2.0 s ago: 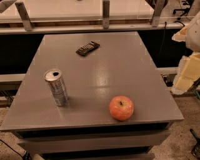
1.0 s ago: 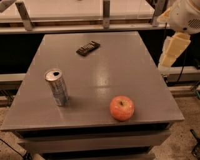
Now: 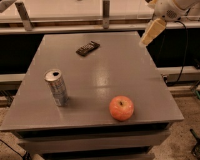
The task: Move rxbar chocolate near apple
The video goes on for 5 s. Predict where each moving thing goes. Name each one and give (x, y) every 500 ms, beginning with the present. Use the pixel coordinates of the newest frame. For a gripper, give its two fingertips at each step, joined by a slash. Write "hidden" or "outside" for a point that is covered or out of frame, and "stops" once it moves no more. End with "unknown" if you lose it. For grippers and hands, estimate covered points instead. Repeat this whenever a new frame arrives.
robot gripper with yellow fingers: (142, 45)/(148, 5) (137, 49)/(142, 12) (125, 59)/(127, 27) (118, 62)/(121, 31) (113, 61)/(118, 32) (110, 57)/(117, 30) (106, 53)/(116, 28) (104, 55)/(113, 30) (101, 57)/(110, 32) (96, 58)/(106, 33) (92, 59)/(103, 35)

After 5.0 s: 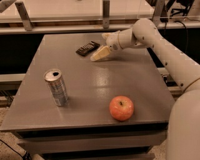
black rxbar chocolate bar: (88, 49) (88, 49) (88, 49) (88, 49) (88, 49) (87, 48) (85, 47) (81, 45) (80, 45) stops
robot gripper with yellow fingers: (92, 59)/(103, 35) (91, 57)/(101, 35) (89, 57)/(100, 36) (87, 57)/(101, 38) (86, 56)/(100, 39) (86, 53)/(98, 40) (88, 48)/(94, 41) (90, 47)/(92, 43) (91, 46)/(91, 44) (90, 45)/(91, 43) (89, 42)/(89, 40)

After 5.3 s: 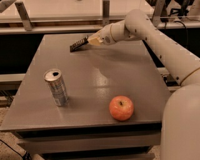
black rxbar chocolate bar: (79, 44) (80, 44) (82, 43) (85, 41) (88, 42) (93, 45) (100, 48) (110, 51) (115, 52) (114, 56) (112, 62)
robot gripper with yellow fingers: (88, 40)/(89, 38) (87, 38)/(88, 36) (86, 32)/(87, 30) (87, 29)/(88, 27) (91, 29)/(92, 27) (96, 33)/(96, 31) (102, 36)/(103, 33) (114, 38)/(114, 35) (119, 38)/(120, 35) (119, 43)/(119, 39) (118, 48)/(118, 44)

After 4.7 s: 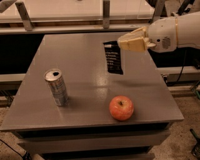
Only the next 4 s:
black rxbar chocolate bar: (113, 58) (112, 65) (110, 75) (108, 79) (105, 82) (106, 85) (107, 86) (107, 86) (109, 87)
robot gripper with yellow fingers: (119, 44)/(119, 40) (117, 51)/(117, 47) (115, 61)/(115, 57) (113, 65)/(113, 62) (111, 70)/(111, 66) (113, 73)/(113, 69) (114, 74)/(114, 70) (113, 75)/(113, 69) (111, 77)/(112, 68)

